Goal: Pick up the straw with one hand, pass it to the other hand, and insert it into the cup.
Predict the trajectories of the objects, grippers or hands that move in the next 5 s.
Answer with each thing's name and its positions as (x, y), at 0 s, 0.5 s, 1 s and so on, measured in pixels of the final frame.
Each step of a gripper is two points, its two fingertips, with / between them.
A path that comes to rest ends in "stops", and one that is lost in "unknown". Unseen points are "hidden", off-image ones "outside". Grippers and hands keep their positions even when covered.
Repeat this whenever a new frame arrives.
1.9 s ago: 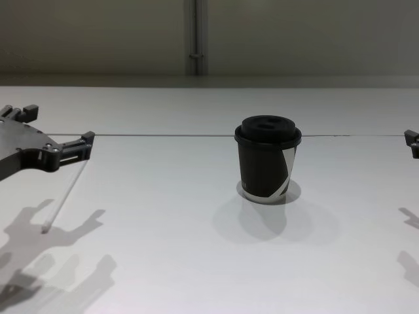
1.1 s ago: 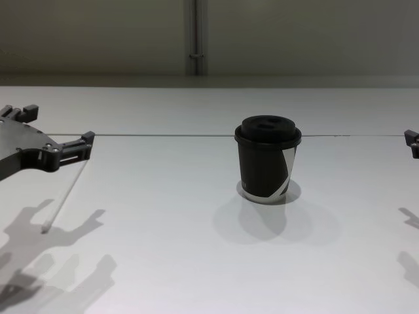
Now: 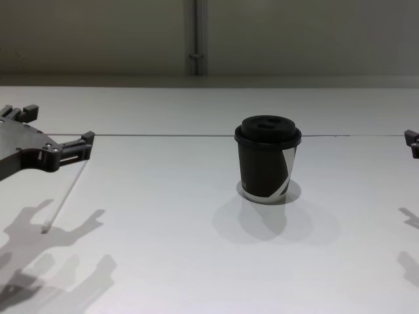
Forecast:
left gripper: (34, 111)/(90, 137) (35, 115)/(90, 139) (31, 128)/(84, 148) (41, 148)/(93, 165) (51, 165)/(99, 181) (56, 174)/(95, 188) (61, 183)/(90, 194) (64, 187)/(88, 198) (64, 187)/(85, 197) (64, 188)/(76, 195) (65, 189)/(66, 194)

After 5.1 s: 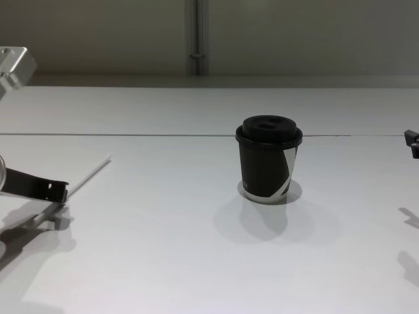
white straw: (70, 191) (83, 178) (94, 110) (150, 94) (205, 78) (261, 61) (309, 75) (357, 88) stops
left gripper: (65, 190)/(64, 194) (73, 181)/(75, 184) (83, 120)/(84, 122) (140, 99)/(142, 102) (197, 78)/(200, 81) (254, 58)/(259, 61) (301, 71)/(307, 75) (349, 85)/(355, 88) (351, 88)/(357, 91) stops
right gripper: (408, 137)/(418, 114) (408, 137)/(418, 114) (408, 137)/(418, 114) (408, 137)/(418, 114) (408, 137)/(418, 114) (408, 137)/(418, 114) (408, 137)/(418, 114) (408, 137)/(418, 114) (408, 137)/(418, 114) (394, 137)/(418, 111) (385, 127)/(417, 97)

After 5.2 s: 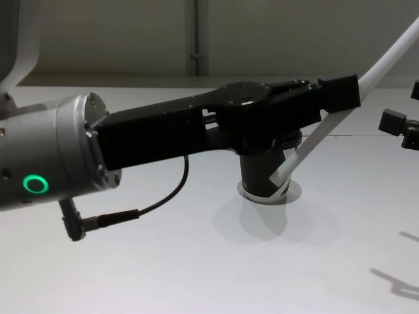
right gripper: (384, 120)/(415, 90) (379, 105)/(392, 78) (399, 90)/(395, 70) (418, 66)/(403, 57) (418, 37)/(401, 29) (418, 13)/(397, 7) (418, 5)/(381, 7) (416, 0)/(373, 8) (410, 3)/(377, 6) (404, 8)/(388, 7) (400, 11)/(396, 9)

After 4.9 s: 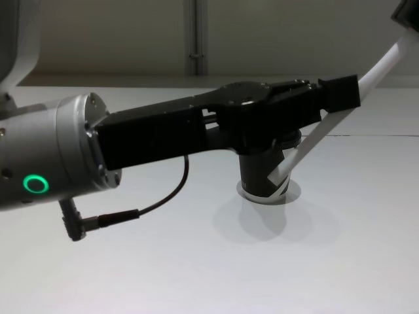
white straw: (357, 91) (357, 91) (357, 91) (358, 92) (373, 105) (393, 106) (394, 87) (382, 60) (371, 51) (346, 43) (318, 48)
left gripper: (350, 88)/(356, 92) (350, 88)/(356, 92) (349, 85)/(372, 93) (343, 82)/(386, 96) (337, 81)/(391, 98) stops
right gripper: (400, 10)/(396, 9) (400, 11)/(397, 10) (400, 11)/(397, 10) (400, 12)/(396, 11) (407, 32)/(404, 30) (416, 47)/(415, 45) (411, 36)/(411, 34) (397, 14)/(399, 12) (386, 7)/(389, 5) (358, 0)/(361, 0) (328, 4)/(331, 3)

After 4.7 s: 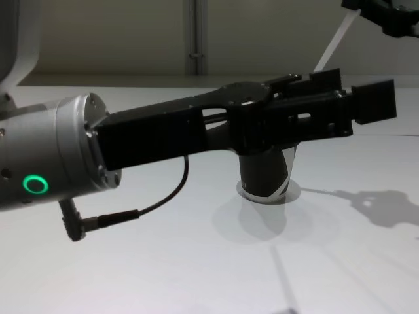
white straw: (333, 45) (309, 50) (293, 64) (292, 67) (291, 71) (289, 78) (287, 85) (284, 93) (281, 100) (282, 107) (282, 111)
right gripper: (345, 0)/(348, 0) (317, 7)/(319, 5) (301, 20)/(303, 18) (298, 25)/(301, 23) (297, 29)/(299, 27) (293, 38)/(296, 36) (289, 48)/(292, 46) (284, 63)/(287, 61) (279, 77)/(281, 75) (279, 89)/(281, 86) (279, 94)/(282, 91)

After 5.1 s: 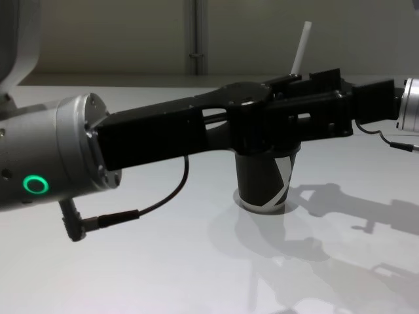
white straw: (282, 111) (281, 120) (281, 124) stops
left gripper: (336, 81)/(392, 99) (336, 81)/(392, 99) (336, 81)/(392, 99) (336, 81)/(392, 99) (336, 81)/(392, 99) (336, 81)/(392, 99) (336, 81)/(392, 99) (304, 98)/(355, 119) (250, 117)/(298, 140) (197, 127)/(246, 151) (156, 129)/(203, 153)
right gripper: (279, 94)/(282, 92) (276, 101)/(290, 86) (284, 104)/(306, 83) (299, 105)/(326, 81) (328, 105)/(358, 80) (373, 105)/(408, 82) (384, 105)/(418, 84) (387, 112)/(418, 90) (395, 126)/(418, 104) (404, 135)/(418, 113) (407, 137)/(418, 114)

